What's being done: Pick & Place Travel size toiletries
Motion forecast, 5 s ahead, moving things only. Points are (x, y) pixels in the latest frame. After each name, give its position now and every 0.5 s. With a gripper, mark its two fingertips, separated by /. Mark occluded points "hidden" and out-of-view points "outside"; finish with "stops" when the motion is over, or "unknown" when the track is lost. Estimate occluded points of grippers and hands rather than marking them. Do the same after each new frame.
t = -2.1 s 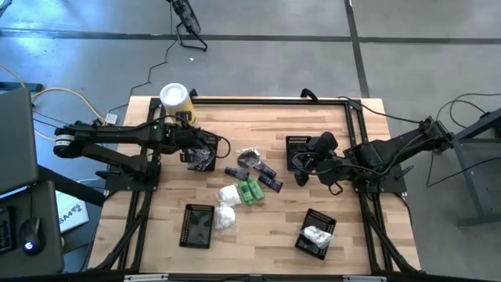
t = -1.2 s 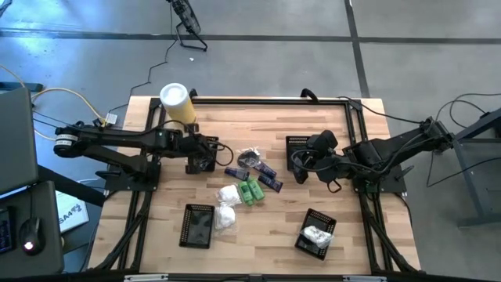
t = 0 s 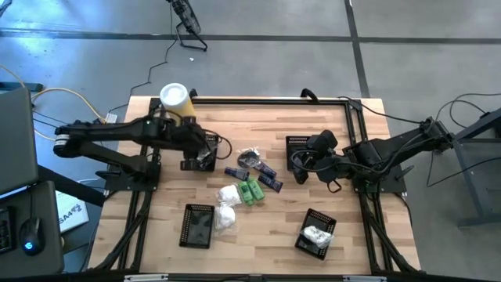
robot's left gripper: (202, 141)/(202, 149) (217, 135)/(217, 143) (226, 138)/(226, 138) (215, 141)/(215, 141) (210, 145)/(210, 145) stops
robot's right gripper: (292, 149)/(292, 149) (292, 150)/(292, 150) (291, 151)/(291, 150) (287, 149)/(287, 149) (273, 150)/(274, 149) (263, 163)/(263, 163) (262, 167)/(262, 167) (260, 168)/(260, 168) (258, 169)/(258, 168) (256, 172)/(262, 166) (259, 183)/(263, 177)

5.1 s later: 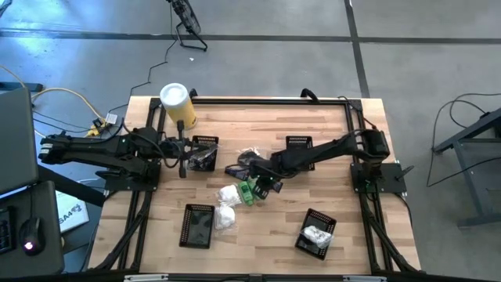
dark blue tube: (270, 183) (271, 183) (272, 184) (271, 185) (272, 182) (281, 174) (292, 165) (299, 159) stops
robot's right gripper: (259, 183)/(264, 177) (259, 184)/(263, 177) (261, 187)/(264, 180) (260, 186)/(262, 181) (260, 183)/(263, 178) (275, 157)/(278, 152) (289, 138)/(293, 133) (289, 148)/(294, 144) (288, 149)/(295, 144) (279, 139)/(284, 135) (262, 140)/(263, 139)

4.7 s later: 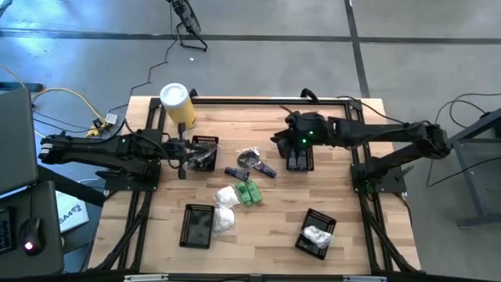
robot's right gripper: (270, 138)/(273, 135) (263, 142)/(263, 142) (261, 152)/(261, 152) (243, 158)/(243, 158) (246, 174)/(246, 174) (248, 182)/(248, 182) (249, 180)/(254, 176) (247, 184)/(254, 177) (246, 184)/(252, 179) stops

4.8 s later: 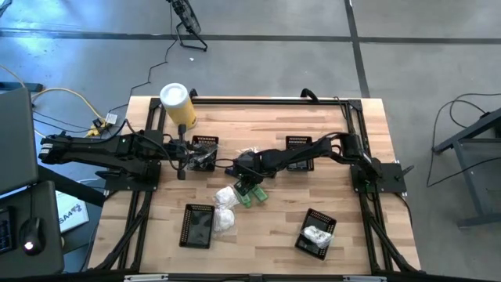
small green bottle: (258, 190) (249, 187) (241, 184) (230, 178) (215, 161) (220, 157) (225, 157) (228, 162) (228, 165) (231, 164) (233, 159)
robot's left gripper: (208, 152)/(208, 152) (208, 152)/(208, 152) (206, 147)/(206, 147) (182, 126)/(182, 126) (188, 132)/(188, 132) (212, 147)/(212, 147) (217, 154)/(217, 154) (230, 158)/(226, 171) (240, 153)/(230, 178) (242, 156)/(230, 180) (249, 146)/(241, 169)
robot's right gripper: (247, 183)/(250, 180) (243, 183)/(245, 180) (227, 177)/(229, 174) (210, 167)/(211, 163) (205, 149)/(206, 144) (210, 143)/(212, 137) (217, 144)/(217, 138) (219, 153)/(219, 146) (220, 160)/(219, 152) (221, 162)/(220, 155) (220, 152)/(220, 145)

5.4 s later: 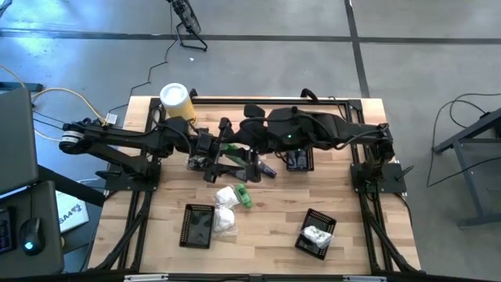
small green bottle: (235, 154) (235, 154) (235, 154) (234, 154) (232, 156) (230, 159) (215, 168) (198, 180) (188, 189) (192, 204) (199, 216)
robot's left gripper: (252, 145)/(245, 169) (251, 148)/(246, 167) (250, 150)/(246, 165) (250, 151)/(247, 164) (250, 151)/(247, 164) (247, 158)/(242, 170) (229, 166)/(223, 177) (210, 180)/(205, 189) (191, 190)/(187, 198) (197, 205)/(193, 215) (201, 215)/(198, 224)
robot's right gripper: (223, 149)/(224, 143) (224, 149)/(224, 142) (225, 149)/(225, 143) (225, 149)/(225, 143) (224, 151)/(225, 140) (237, 151)/(238, 134) (255, 152)/(255, 135) (256, 153)/(255, 137) (258, 154)/(257, 138) (258, 153)/(258, 137) (262, 157)/(261, 141)

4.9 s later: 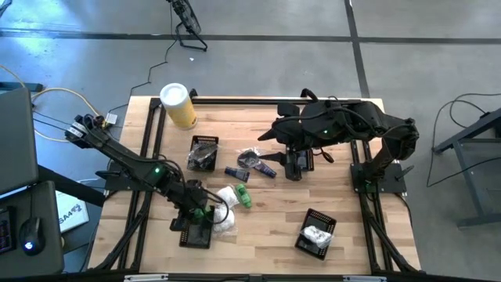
small green bottle: (198, 215) (201, 222) (202, 227) (199, 231) stops
robot's left gripper: (200, 213)/(197, 222) (205, 220)/(202, 230) (205, 230)/(202, 238) (202, 228)/(199, 237) (202, 227)/(197, 238) (203, 225)/(200, 231) (215, 208)/(214, 210) (226, 187)/(226, 187) (223, 172)/(223, 173) (213, 174)/(213, 174) (217, 179)/(217, 179)
robot's right gripper: (260, 156)/(260, 140) (263, 158)/(263, 142) (263, 156)/(262, 141) (263, 155)/(262, 140) (261, 155)/(261, 139) (262, 156)/(261, 140) (265, 157)/(264, 142) (267, 157)/(268, 143) (256, 159)/(257, 146) (254, 162)/(256, 148) (269, 158)/(272, 144)

